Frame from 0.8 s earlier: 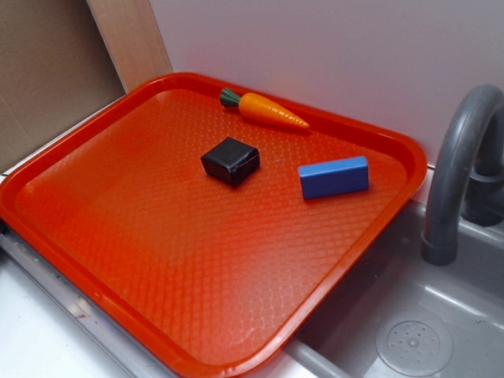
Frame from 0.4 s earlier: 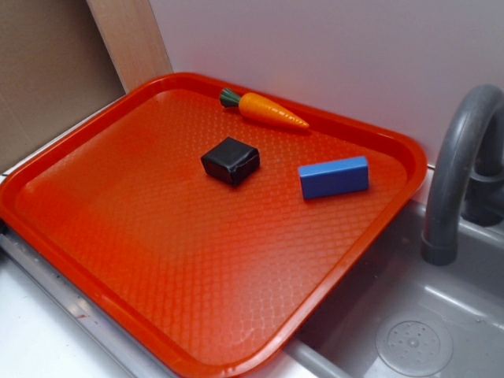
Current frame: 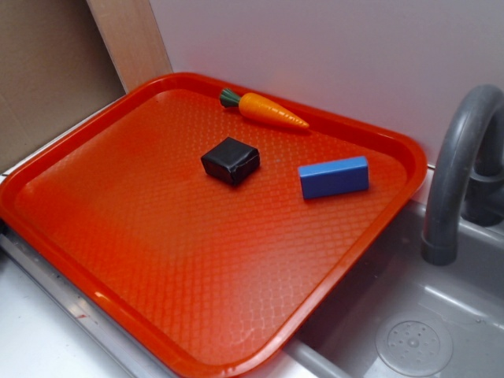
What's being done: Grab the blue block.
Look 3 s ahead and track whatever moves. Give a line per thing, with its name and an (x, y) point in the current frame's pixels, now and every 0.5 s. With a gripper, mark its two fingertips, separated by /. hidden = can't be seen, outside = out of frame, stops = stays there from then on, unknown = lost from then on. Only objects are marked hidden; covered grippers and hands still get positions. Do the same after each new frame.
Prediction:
blue block: (334, 177) (334, 177) (334, 177) (334, 177) (334, 177) (336, 179) (343, 186)
robot's right gripper: outside (103, 21)/(116, 48) (220, 55)/(239, 89) (279, 108)/(300, 146) (297, 153)/(313, 192) (315, 170)/(329, 200) (302, 171)/(313, 192)

